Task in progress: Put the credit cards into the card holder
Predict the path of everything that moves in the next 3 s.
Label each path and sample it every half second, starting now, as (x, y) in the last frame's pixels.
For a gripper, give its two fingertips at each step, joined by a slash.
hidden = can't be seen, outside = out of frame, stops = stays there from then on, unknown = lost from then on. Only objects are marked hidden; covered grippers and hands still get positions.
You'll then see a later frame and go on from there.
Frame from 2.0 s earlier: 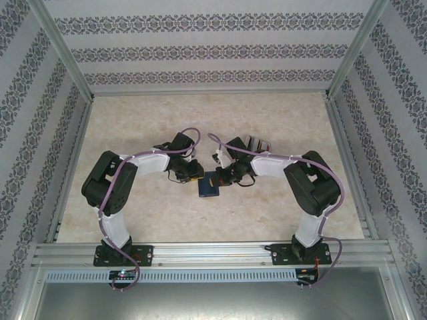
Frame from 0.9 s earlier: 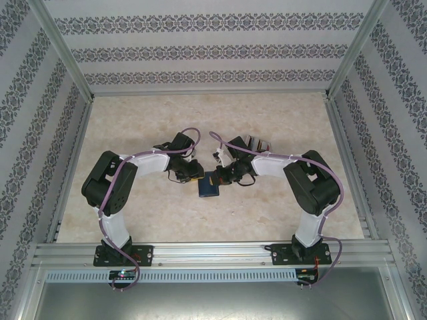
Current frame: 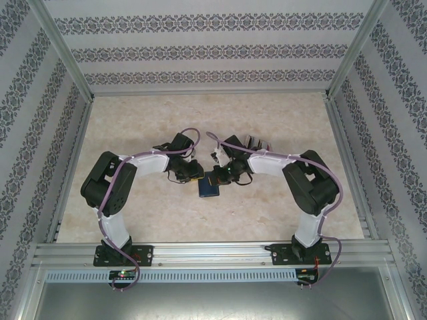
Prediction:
robot's left gripper: (198, 178)/(202, 177) (176, 157)/(186, 153) (129, 159)/(154, 157) (121, 162)/(145, 162) (128, 155)/(150, 155) (127, 151)/(150, 151) (127, 151)/(150, 151)
robot's right gripper: (211, 184)/(212, 184) (227, 159)/(242, 154) (275, 166)/(302, 163) (285, 164)/(309, 166) (282, 150)/(305, 153) (282, 144)/(306, 147) (281, 144)/(305, 147)

